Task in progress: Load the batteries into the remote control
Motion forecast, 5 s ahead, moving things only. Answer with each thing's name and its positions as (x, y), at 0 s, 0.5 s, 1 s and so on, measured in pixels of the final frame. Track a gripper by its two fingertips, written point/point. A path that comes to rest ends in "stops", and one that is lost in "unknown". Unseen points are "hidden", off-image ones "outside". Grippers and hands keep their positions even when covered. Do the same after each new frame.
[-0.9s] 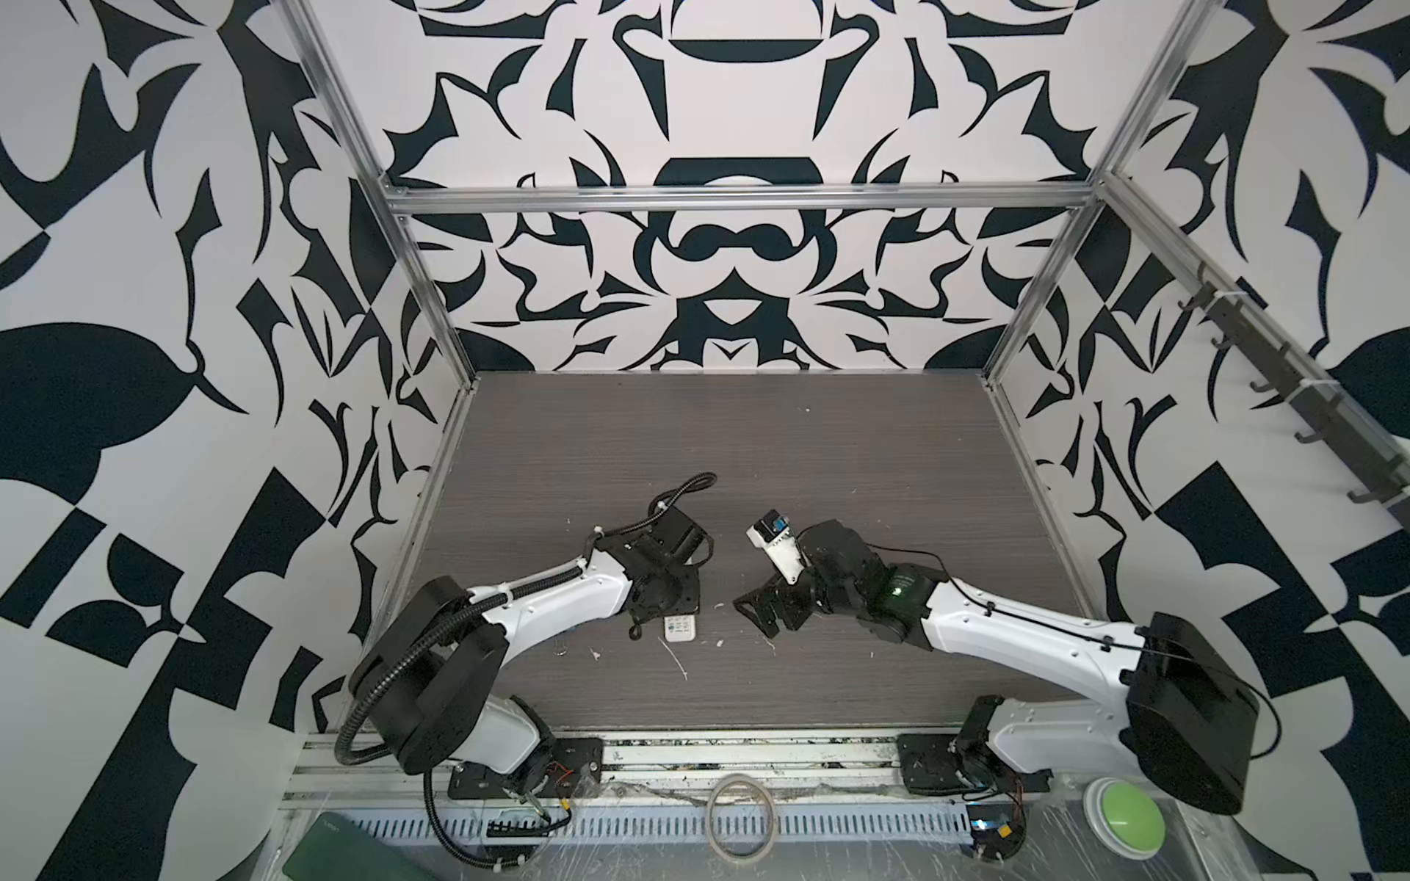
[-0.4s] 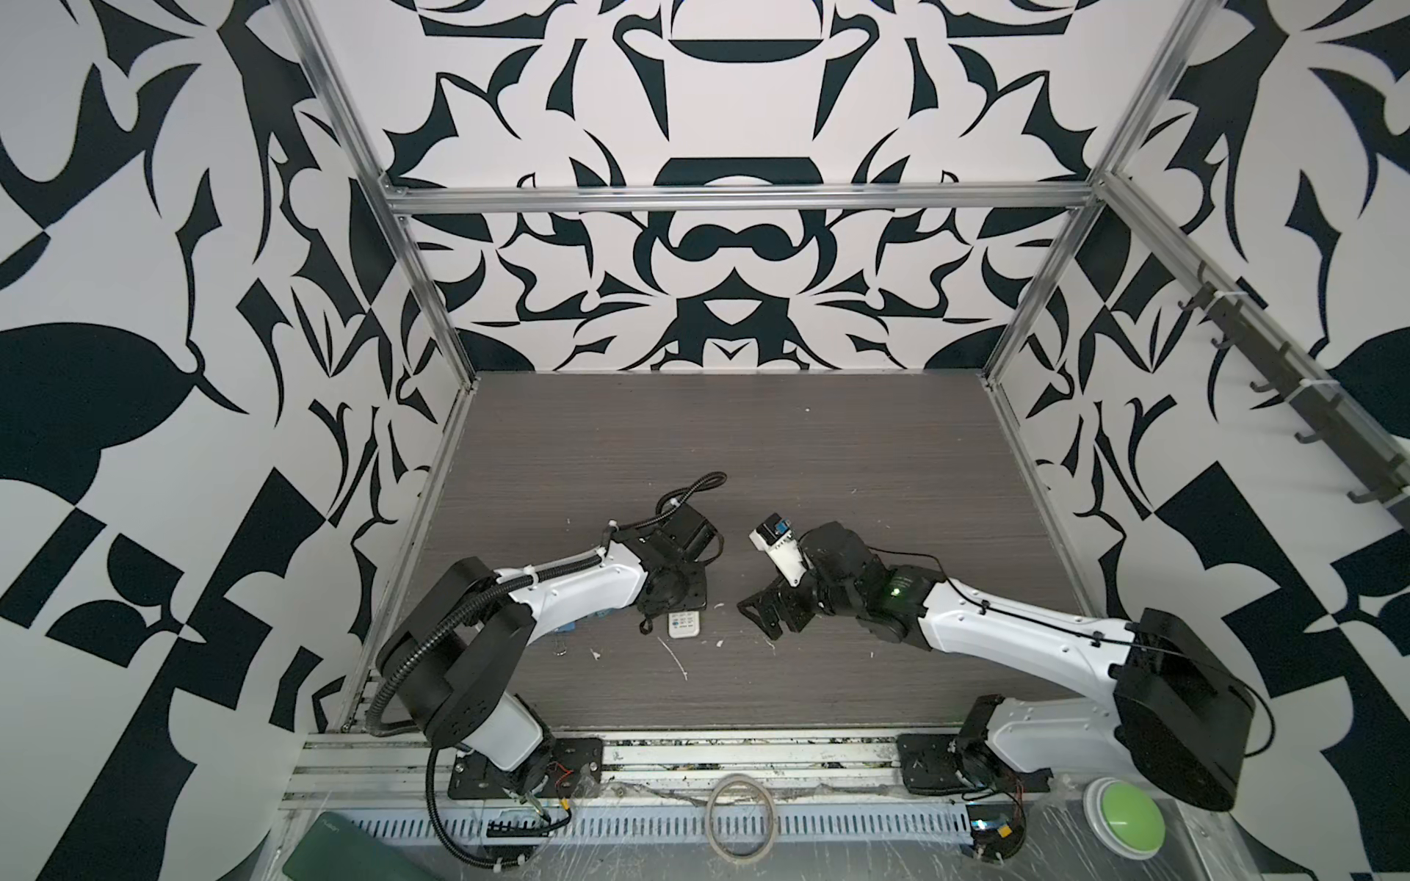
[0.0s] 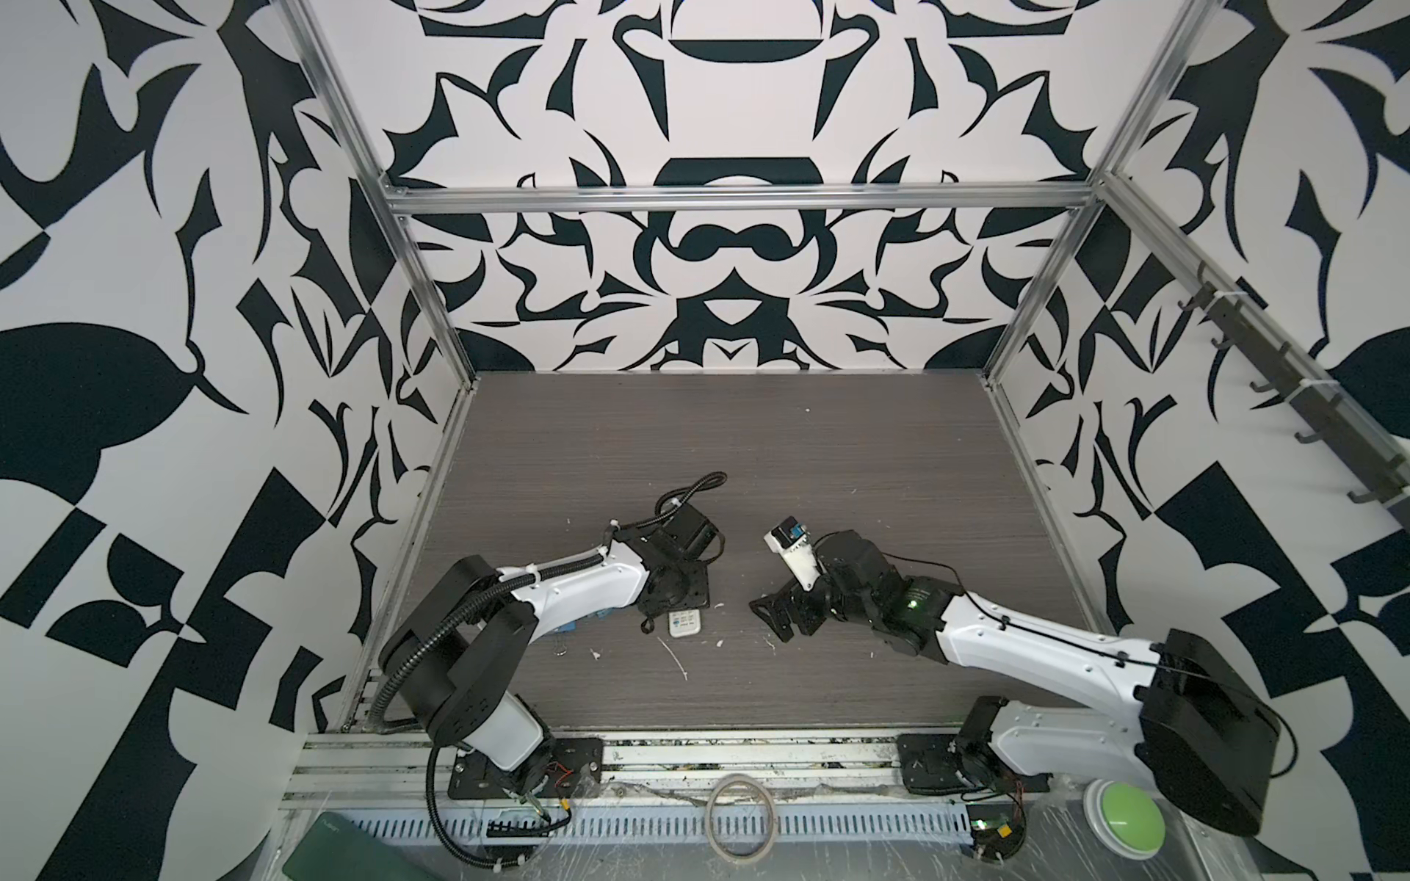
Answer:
robot's left gripper: (669, 598)/(703, 593) (657, 585)/(713, 578) (598, 557)/(658, 550) (522, 550)/(582, 527) (503, 524)/(564, 506) (499, 534)/(559, 522) (505, 519)/(563, 509) (505, 508)/(563, 497) (492, 499)/(548, 484) stops
robot's right gripper: (753, 604)/(791, 568) (771, 591)/(812, 554) (829, 552)/(887, 535) (889, 535)/(956, 539) (914, 518)/(979, 529) (908, 513)/(968, 522) (910, 488)/(969, 497) (906, 496)/(964, 503) stops

